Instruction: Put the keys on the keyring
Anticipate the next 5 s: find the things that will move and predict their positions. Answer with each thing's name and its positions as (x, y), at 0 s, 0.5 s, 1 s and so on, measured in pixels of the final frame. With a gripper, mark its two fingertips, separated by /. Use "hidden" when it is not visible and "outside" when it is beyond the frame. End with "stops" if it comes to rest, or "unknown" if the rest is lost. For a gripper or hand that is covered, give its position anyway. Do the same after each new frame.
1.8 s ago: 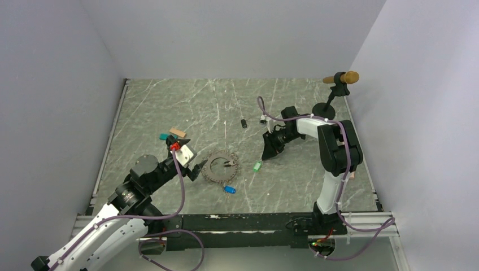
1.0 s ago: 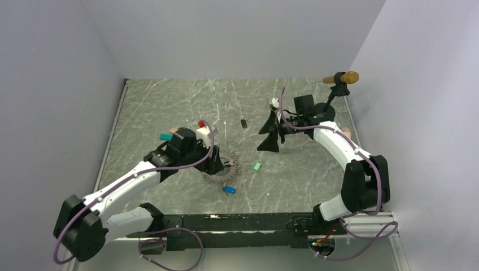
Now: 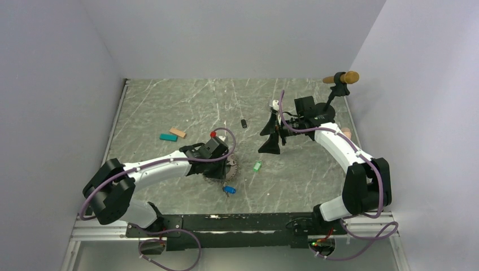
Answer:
robot's left gripper: (218, 176)/(225, 177) (210, 177)/(216, 179) (201, 169)/(205, 169) (202, 164)/(206, 165) (204, 160)/(208, 161) (203, 155)/(208, 156) (208, 152)/(212, 152) (219, 147)/(223, 148) (218, 148)/(220, 149) stops

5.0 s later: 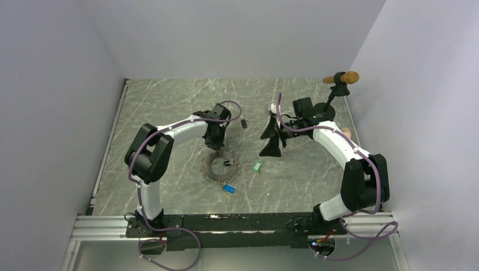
robot's left gripper: (218, 150)/(218, 150) (217, 150)/(217, 150) (215, 143)/(217, 143) (211, 149)/(216, 148) (212, 150)/(217, 149) (216, 148)/(221, 148) (230, 146)/(235, 147) (228, 150)/(231, 151) stops

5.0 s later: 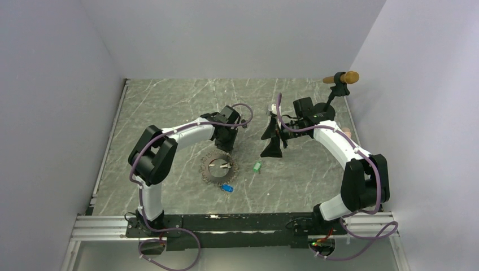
large metal keyring: (219, 168) (219, 168) (219, 168) (225, 158) (230, 163) (237, 161) (227, 162) (231, 163) (233, 162) (233, 162) (238, 171)
key with blue tag: (227, 188) (227, 188) (227, 188) (227, 185) (224, 182) (246, 182) (223, 181) (232, 184) (234, 181) (232, 182) (244, 196)
robot's left gripper: (228, 152)/(231, 152) (229, 150)/(232, 151) (230, 155)/(231, 156) (233, 145)/(233, 145) (236, 145)/(236, 145) (236, 147)/(236, 147) (234, 149)/(234, 149) (233, 149)/(233, 149) (233, 149)/(233, 149) (233, 150)/(233, 150) (221, 141)/(233, 156)
robot's right gripper: (261, 155)/(261, 139) (261, 154)/(261, 138) (261, 155)/(261, 139) (261, 155)/(261, 139) (255, 158)/(253, 139) (244, 161)/(240, 147) (237, 160)/(235, 154) (235, 160)/(233, 156) (235, 158)/(234, 155) stops

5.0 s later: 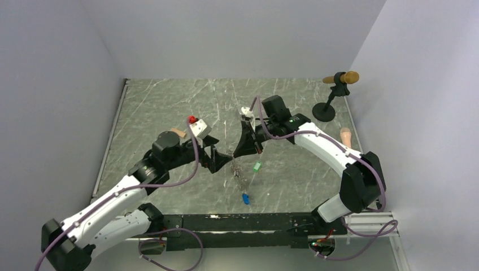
large metal keyring: (239, 172) (230, 167) (233, 169) (239, 179) (235, 176) (234, 174) (231, 173) (228, 170) (228, 169) (228, 171) (227, 176)
key with blue tag: (245, 198) (229, 186) (230, 186) (243, 202) (232, 191) (232, 191) (228, 193) (226, 192) (228, 192) (229, 193) (228, 201)
robot's left gripper: (219, 141)/(232, 157) (218, 155)/(223, 167) (230, 161)/(232, 170) (233, 164)/(233, 167) (234, 163)/(235, 167) (236, 164)/(236, 164) (230, 161)/(230, 161) (228, 161)/(228, 161) (227, 158)/(227, 158) (225, 158)/(225, 158) (226, 165)/(226, 165)
robot's right gripper: (233, 156)/(233, 156) (235, 163)/(235, 163) (235, 165)/(235, 165) (236, 165)/(236, 165) (236, 165)/(236, 165) (236, 164)/(236, 164) (234, 164)/(231, 160) (238, 163)/(234, 154) (236, 166)/(231, 158) (236, 176)/(230, 168) (234, 166)/(232, 162)

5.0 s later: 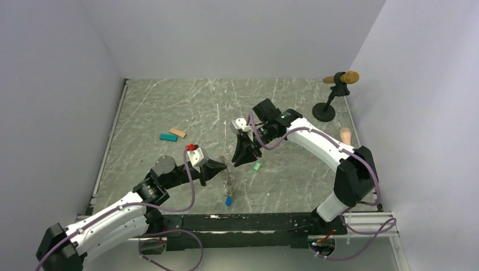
robot's left gripper: (226, 165)/(226, 165) (229, 165)/(229, 165) (229, 166)/(229, 166) (229, 166)/(229, 166) (222, 156)/(229, 171) (224, 153)/(228, 165) (231, 156)/(234, 165) (235, 156)/(237, 163) (234, 160)/(235, 166) (236, 164)/(236, 164) (229, 167)/(229, 167)

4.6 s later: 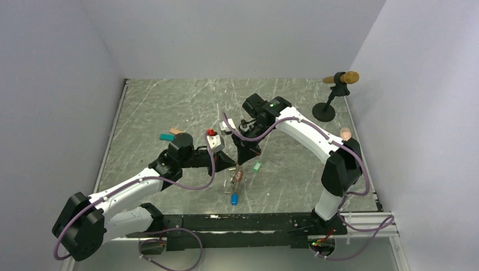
large metal keyring: (234, 180) (233, 176) (232, 175) (230, 176) (229, 177) (228, 179) (230, 177) (233, 176) (233, 172) (232, 166) (234, 167)
key with blue tag: (234, 199) (238, 197) (239, 196) (236, 196) (233, 197) (229, 199) (232, 198) (240, 194) (238, 190) (231, 186) (230, 185)
robot's left gripper: (236, 164)/(236, 164) (228, 167)/(228, 167) (230, 166)/(230, 166) (227, 167)/(227, 167) (228, 167)/(228, 167) (227, 166)/(227, 166) (227, 163)/(227, 163) (227, 162)/(227, 162) (219, 153)/(226, 166) (224, 153)/(229, 165) (231, 148)/(235, 156)
robot's right gripper: (238, 164)/(238, 164) (242, 167)/(239, 160) (239, 168)/(236, 162) (246, 175)/(239, 165) (239, 169)/(234, 160) (233, 168)/(230, 163) (231, 167)/(229, 163) (229, 164)/(229, 164) (230, 160)/(230, 160) (239, 151)/(239, 151) (240, 153)/(240, 153)

